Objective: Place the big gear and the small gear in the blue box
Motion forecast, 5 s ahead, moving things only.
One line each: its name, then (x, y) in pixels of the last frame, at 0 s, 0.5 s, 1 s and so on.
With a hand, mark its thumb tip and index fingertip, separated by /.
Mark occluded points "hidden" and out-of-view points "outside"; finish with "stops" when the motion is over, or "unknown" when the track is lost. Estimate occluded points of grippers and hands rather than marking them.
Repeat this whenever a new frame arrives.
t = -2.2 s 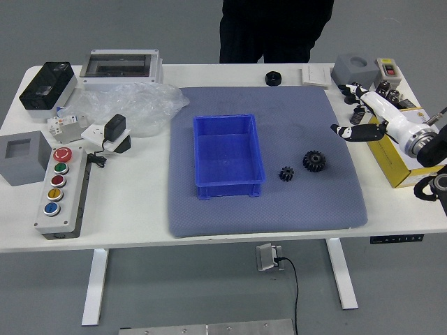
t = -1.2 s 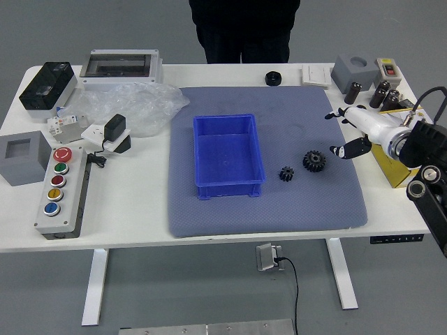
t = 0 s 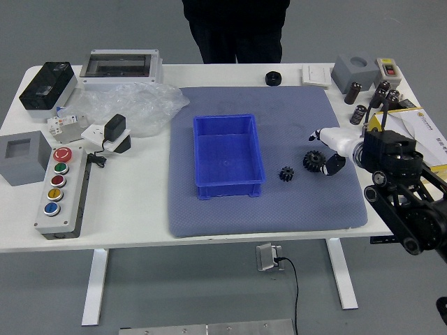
big black gear: (314, 161) (314, 161) (314, 161) (314, 161) (314, 161) (314, 161) (315, 161) (314, 156) (314, 149) (311, 139) (283, 145)
white and black robot hand: (322, 169)/(309, 139) (318, 172)/(306, 144) (316, 175)/(305, 148) (314, 176)/(304, 151) (313, 175)/(304, 153) (313, 173)/(305, 155) (312, 171)/(306, 154) (312, 165)/(307, 147) (313, 157)/(310, 138) (311, 147)/(307, 127) (291, 128)/(289, 115)

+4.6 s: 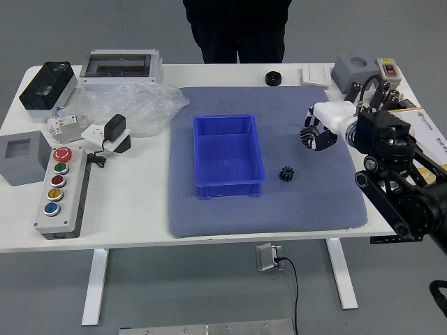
big black gear: (310, 137) (276, 147) (298, 143) stops
white and black robot hand: (311, 144)/(307, 125) (286, 124)/(285, 113) (286, 129)/(285, 120) (301, 144)/(297, 122) (302, 153)/(297, 125) (300, 154)/(294, 126) (299, 155)/(295, 128) (297, 157)/(294, 131) (294, 158)/(293, 133) (293, 158)/(292, 136) (293, 154)/(293, 135)

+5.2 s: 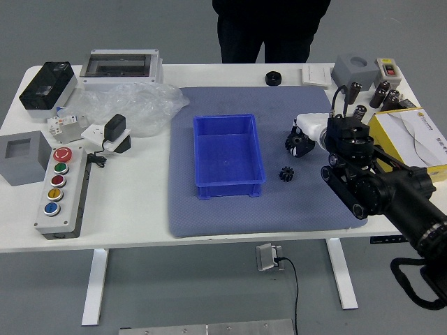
big black gear: (295, 143) (299, 140) (314, 117) (260, 101) (223, 126) (226, 161) (221, 173) stops
white and black robot hand: (293, 152)/(293, 133) (296, 149)/(297, 130) (313, 128)/(313, 106) (261, 117)/(257, 88) (226, 141)/(219, 113) (230, 152)/(219, 112) (258, 139)/(254, 96) (284, 159)/(283, 132) (288, 174)/(286, 152) (287, 181)/(283, 162) (286, 184)/(282, 166)

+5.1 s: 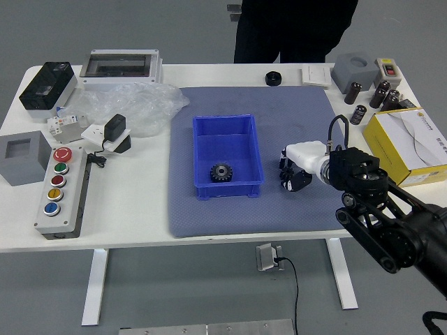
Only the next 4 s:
small black gear: (286, 174) (286, 174) (287, 173) (293, 162) (296, 136) (266, 126) (244, 133) (230, 143) (209, 155)
white and black robot hand: (286, 185)/(281, 167) (286, 184)/(281, 169) (286, 181)/(282, 167) (292, 170)/(288, 156) (296, 144)/(292, 129) (267, 136)/(261, 119) (244, 143)/(238, 125) (263, 135)/(263, 114) (298, 117)/(307, 90)

